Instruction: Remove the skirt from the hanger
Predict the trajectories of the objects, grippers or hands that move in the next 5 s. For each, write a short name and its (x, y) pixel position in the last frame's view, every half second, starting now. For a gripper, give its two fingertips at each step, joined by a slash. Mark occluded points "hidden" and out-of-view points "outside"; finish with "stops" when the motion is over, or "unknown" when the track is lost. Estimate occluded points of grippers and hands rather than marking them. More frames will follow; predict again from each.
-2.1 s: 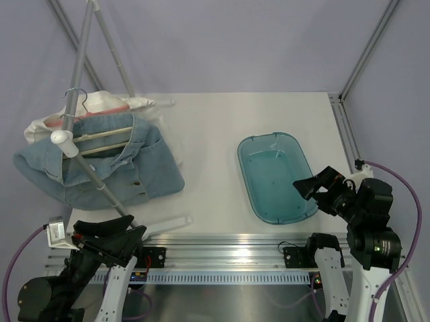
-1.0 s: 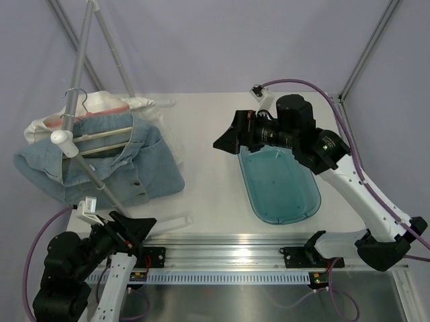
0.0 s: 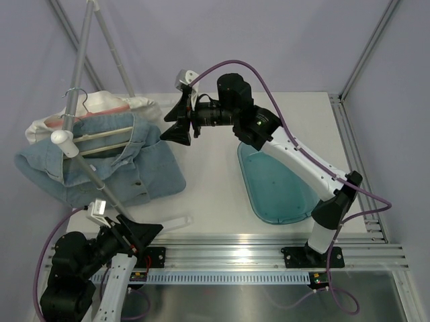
blue denim skirt: (103, 163) (102, 164) (101, 165) (94, 168) (90, 166) (102, 168) (103, 164) (112, 162) (129, 164) (144, 169) (185, 182)
cream hanger: (85, 144) (83, 144) (81, 144) (77, 146) (75, 145) (78, 149) (80, 143) (90, 141) (107, 143) (120, 149) (159, 161)
robot's left gripper: (148, 225)/(161, 224) (149, 226)/(163, 226) (150, 227)/(164, 226) (151, 228)/(164, 227) (150, 228)/(164, 229) (151, 228)/(164, 229) (151, 228)/(164, 230) (150, 227)/(163, 229) (150, 218)/(163, 219) (144, 212)/(157, 209) (145, 207)/(157, 204)
robot's right gripper: (161, 138)/(165, 120) (151, 141)/(152, 127) (139, 144)/(139, 135) (137, 145)/(137, 145) (135, 144)/(135, 144) (136, 139)/(136, 139) (139, 130)/(139, 130) (151, 131)/(150, 130) (164, 135)/(164, 135) (173, 140)/(173, 140) (207, 158)/(207, 158)

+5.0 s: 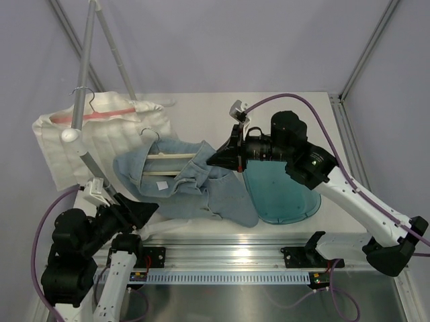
blue denim skirt: (188, 183) (204, 189) (220, 191) (237, 193) (242, 197) (244, 200) (246, 203) (244, 205) (243, 205) (242, 202) (244, 191)
cream hanger: (162, 162) (180, 166) (198, 167) (214, 167) (219, 171) (221, 174) (222, 178) (220, 178) (216, 177) (214, 174) (217, 161)
white pleated skirt: (103, 138) (103, 135) (101, 135) (99, 132) (101, 126) (103, 126) (105, 127) (107, 128) (103, 129) stops
pink hanger: (93, 115) (94, 111) (91, 111) (87, 107) (88, 101) (90, 100) stops
robot's left gripper: (145, 206)/(157, 203) (139, 192)/(152, 189) (127, 198)/(141, 189) (116, 197)/(131, 186) (115, 191)/(133, 179) (118, 192)/(134, 181) (136, 192)/(147, 185) (123, 160)/(134, 153) (113, 115)/(122, 104) (108, 91)/(110, 88) (156, 37)/(160, 29)
robot's right gripper: (209, 159)/(209, 159) (225, 169)/(225, 168) (248, 170)/(248, 170) (264, 177)/(264, 176) (269, 179)/(269, 179) (274, 185)/(274, 184) (274, 186)/(274, 185) (265, 182)/(265, 182) (261, 181)/(261, 181) (259, 179)/(259, 179) (260, 161)/(260, 161)

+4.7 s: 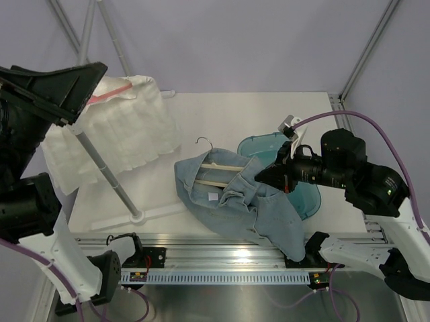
blue denim skirt: (241, 201) (245, 185) (245, 194) (243, 196) (243, 196) (243, 197) (245, 199) (230, 185) (220, 182) (216, 184) (231, 184)
cream hanger: (214, 173) (219, 153) (222, 164) (223, 166) (222, 168) (222, 170) (223, 172) (218, 163) (211, 163) (204, 164) (200, 167)
robot's left gripper: (98, 62)/(99, 59) (194, 67)/(208, 61) (208, 130)/(225, 135) (215, 152)/(225, 156) (220, 153)/(227, 155) (221, 152)/(229, 153) (228, 154)/(228, 154) (223, 146)/(223, 146) (219, 143)/(219, 143) (202, 145)/(202, 145) (201, 146)/(201, 146)
robot's right gripper: (258, 175)/(258, 175) (262, 158)/(263, 158) (261, 171)/(261, 171) (269, 176)/(269, 176) (268, 177)/(268, 177) (269, 180)/(270, 180) (271, 182)/(272, 182) (274, 186)/(287, 173) (280, 186)/(299, 175) (265, 184)/(279, 175) (280, 179)/(280, 179)

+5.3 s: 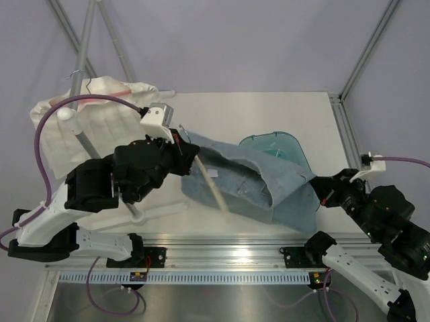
blue denim skirt: (252, 182) (250, 186) (233, 165) (179, 182) (211, 181) (181, 204) (186, 201) (200, 184) (254, 156) (284, 167) (285, 169)
cream hanger: (200, 169) (219, 181) (195, 200) (185, 178) (219, 175) (235, 177) (210, 195) (178, 211) (188, 211) (208, 212) (209, 214)
white pleated skirt: (101, 126) (103, 127) (103, 124) (105, 125) (104, 124) (106, 123) (108, 124) (110, 125) (108, 125) stops
robot's left gripper: (196, 146)/(196, 146) (212, 149)/(212, 149) (200, 172)/(200, 172) (171, 146)/(171, 146) (211, 146)/(211, 146) (227, 151)/(227, 151) (223, 164)/(223, 164) (166, 169)/(166, 169) (194, 183)/(194, 183) (212, 189)/(212, 189) (214, 192)/(214, 192)
robot's right gripper: (310, 177)/(310, 177) (288, 169)/(288, 169) (255, 116)/(255, 116) (216, 131)/(216, 131) (222, 150)/(222, 150) (200, 175)/(200, 175) (184, 162)/(184, 162) (211, 141)/(211, 141) (283, 85)/(283, 85) (278, 134)/(278, 134) (322, 134)/(322, 134)

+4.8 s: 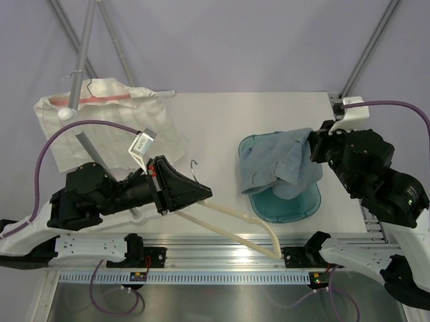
blue denim skirt: (281, 164) (294, 179) (276, 181) (263, 182) stops
cream hanger: (208, 213) (212, 216) (214, 220) (210, 217) (213, 208) (220, 203) (220, 183) (196, 155) (173, 140) (164, 143) (142, 141)
white pleated skirt: (107, 125) (104, 126) (103, 127) (104, 128) (101, 130) (102, 131) (103, 129) (104, 127) (102, 129) (102, 132) (101, 132)
robot's left gripper: (212, 191)/(212, 191) (219, 195)/(219, 195) (218, 200)/(218, 200) (214, 199)/(214, 199) (217, 191)/(217, 191) (220, 188)/(222, 189) (200, 173)/(216, 188) (174, 166)/(156, 193) (205, 218)/(205, 229) (205, 235)/(208, 241) (203, 236)/(207, 239)
robot's right gripper: (311, 133)/(311, 133) (313, 144)/(313, 144) (281, 152)/(309, 151) (267, 182)/(281, 172) (263, 216)/(267, 207) (267, 220)/(267, 220) (269, 205)/(269, 205) (231, 164)/(231, 164) (219, 147)/(219, 147) (221, 157)/(221, 157) (199, 142)/(199, 142)

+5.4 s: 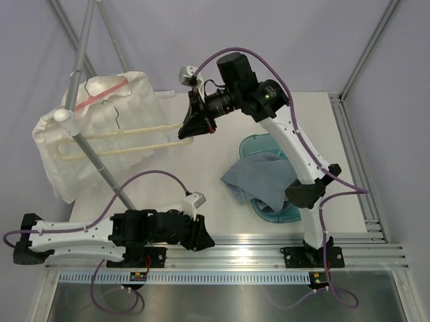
cream hanger: (122, 140) (107, 137) (93, 138) (82, 139) (91, 128) (84, 133) (87, 131) (91, 128) (89, 129) (88, 131) (86, 132)
white pleated skirt: (100, 133) (100, 133) (101, 133) (100, 134) (100, 132) (101, 133) (101, 133) (100, 133) (102, 129) (105, 127) (107, 124)
robot's right gripper: (179, 136)/(179, 136) (159, 124)/(159, 124) (145, 129)/(145, 129) (142, 134)/(141, 134) (141, 143)/(140, 124) (146, 108)/(153, 88) (144, 90)/(158, 73) (149, 102)/(156, 84) (146, 108)/(147, 89) (137, 113)/(137, 100) (136, 105)/(136, 104)

